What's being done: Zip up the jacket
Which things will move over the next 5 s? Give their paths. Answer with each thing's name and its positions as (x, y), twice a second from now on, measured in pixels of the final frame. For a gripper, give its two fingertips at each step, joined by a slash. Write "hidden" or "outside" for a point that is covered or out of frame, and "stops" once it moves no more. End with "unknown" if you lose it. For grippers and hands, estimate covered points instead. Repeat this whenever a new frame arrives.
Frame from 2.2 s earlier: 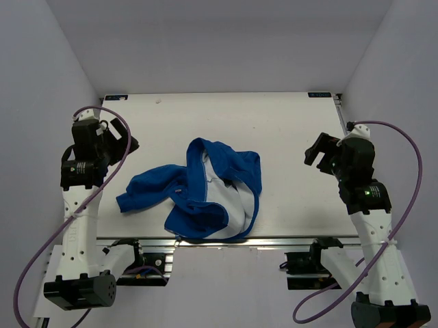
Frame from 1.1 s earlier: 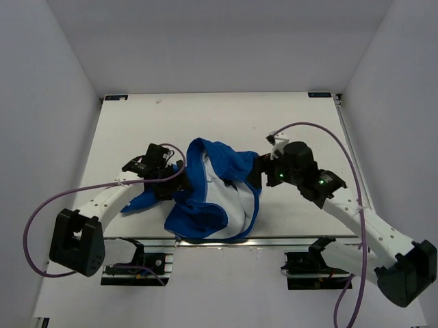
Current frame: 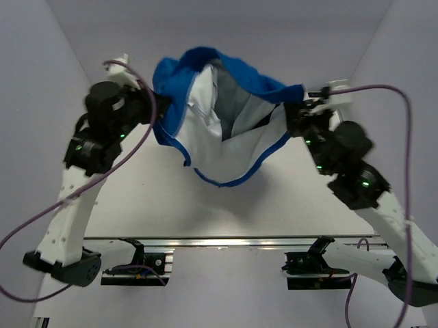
blue jacket with white lining: (220, 114) (241, 124) (245, 145) (240, 159) (237, 171) stops
robot's left gripper: (165, 99)/(166, 98) (131, 84)/(133, 84) (169, 143)/(187, 133) (156, 171)/(173, 159) (161, 195)/(179, 185) (177, 175)/(177, 175) (155, 173)/(155, 173) (170, 196)/(170, 196) (174, 224)/(193, 216) (190, 162)/(209, 157) (201, 147)/(218, 143)
robot's right gripper: (287, 101)/(287, 101) (345, 72)/(346, 72) (263, 120)/(279, 122) (233, 132)/(253, 129) (216, 148)/(228, 143) (231, 131)/(231, 131) (251, 90)/(251, 90) (238, 105)/(238, 105) (276, 114)/(286, 118) (289, 146)/(308, 153) (289, 187)/(294, 190)

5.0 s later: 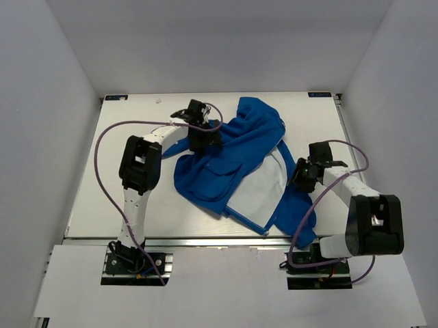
blue jacket with white lining: (240, 169) (232, 160) (229, 160) stops
robot's left gripper: (203, 151)/(221, 147) (164, 146)/(178, 135) (151, 164)/(165, 151) (152, 157)/(169, 145) (202, 181)/(220, 186) (202, 177)/(219, 182) (203, 178)/(221, 183) (202, 179)/(219, 185) (200, 179)/(218, 185) stops
robot's right gripper: (288, 185)/(296, 189) (299, 174)/(299, 174) (319, 133)/(325, 135) (279, 148)/(299, 149) (247, 128)/(259, 120) (247, 141)/(259, 133) (259, 134)/(260, 133) (263, 131)/(263, 131) (261, 125)/(274, 111) (255, 146)/(257, 142) (271, 127)/(272, 127)

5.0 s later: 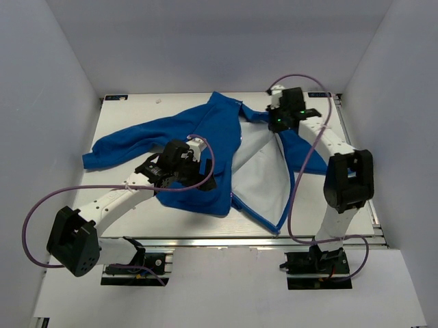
blue jacket with white lining: (228, 159) (232, 157) (230, 155) (225, 149) (223, 150) (223, 150) (223, 149) (223, 149) (223, 151) (224, 156) (224, 156)
robot's left gripper: (198, 180)/(216, 185) (204, 174)/(222, 178) (201, 172)/(218, 171) (195, 171)/(211, 167) (186, 174)/(203, 170) (183, 172)/(201, 168) (183, 178)/(201, 173) (182, 170)/(199, 162) (176, 175)/(193, 166) (172, 173)/(190, 165) (178, 175)/(195, 167)
robot's right gripper: (270, 127)/(270, 127) (273, 131)/(273, 131) (282, 110)/(282, 110) (221, 98)/(221, 98) (197, 106)/(212, 108) (265, 194)/(285, 196) (276, 182)/(287, 182) (309, 160)/(309, 160) (222, 208)/(225, 207) (216, 150)/(229, 145) (211, 136)/(221, 131)

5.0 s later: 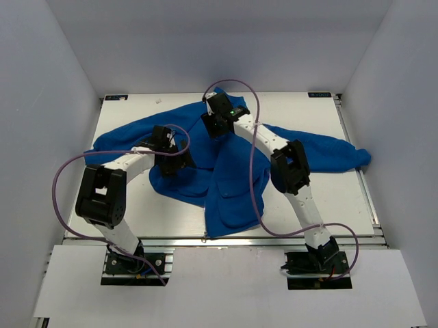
blue jacket with white lining: (224, 156) (224, 154) (223, 152) (223, 150) (222, 150) (222, 150) (224, 152) (225, 149) stops
robot's left gripper: (178, 174)/(195, 167) (177, 179)/(194, 172) (174, 182)/(191, 174) (172, 185)/(190, 177) (167, 187)/(186, 178) (171, 182)/(188, 172) (169, 183)/(186, 172) (171, 176)/(187, 166) (166, 176)/(185, 167) (163, 184)/(182, 175) (163, 186)/(182, 178)
robot's right gripper: (211, 135)/(221, 130) (217, 137)/(224, 134) (231, 126)/(231, 126) (248, 82)/(248, 82) (230, 123)/(248, 124) (225, 197)/(243, 197) (264, 185)/(281, 193) (270, 172)/(288, 178) (248, 173)/(268, 168) (236, 205)/(255, 199) (237, 205)/(255, 200)

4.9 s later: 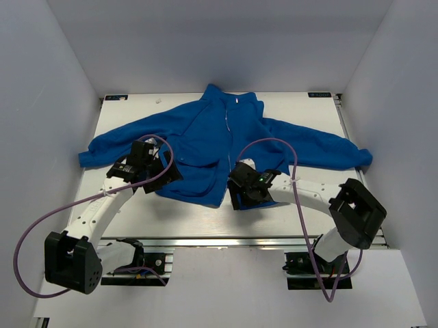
robot's left gripper: (163, 186)/(182, 178) (162, 187)/(182, 178) (162, 188)/(181, 179) (162, 188)/(181, 179) (162, 188)/(181, 180) (162, 188)/(181, 180) (174, 180)/(191, 174) (205, 173)/(220, 172) (202, 195)/(221, 199) (199, 202)/(216, 206) (203, 201)/(217, 205)
robot's right gripper: (237, 206)/(256, 201) (236, 206)/(254, 202) (235, 206)/(253, 202) (236, 201)/(254, 197) (238, 205)/(254, 201) (241, 201)/(241, 201) (239, 183)/(239, 183) (242, 176)/(242, 176) (263, 184)/(263, 184) (266, 186)/(266, 186) (266, 188)/(266, 188)

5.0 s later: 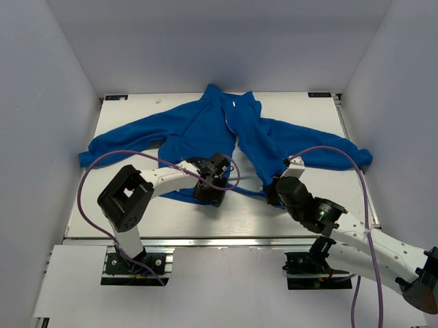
robot's left gripper: (203, 201)/(217, 205) (212, 202)/(215, 203) (217, 203)/(217, 203) (209, 199)/(226, 205) (211, 196)/(226, 201) (211, 200)/(222, 203) (213, 199)/(224, 203) (213, 200)/(228, 204) (216, 200)/(223, 202) (224, 197)/(224, 197) (234, 166)/(234, 166)
robot's right gripper: (266, 188)/(266, 188) (266, 190)/(266, 190) (266, 190)/(266, 190) (265, 190)/(265, 190) (266, 191)/(266, 191) (266, 192)/(266, 192) (266, 192)/(266, 192) (266, 193)/(266, 193) (267, 194)/(267, 194) (259, 197)/(259, 197) (245, 184)/(245, 184)

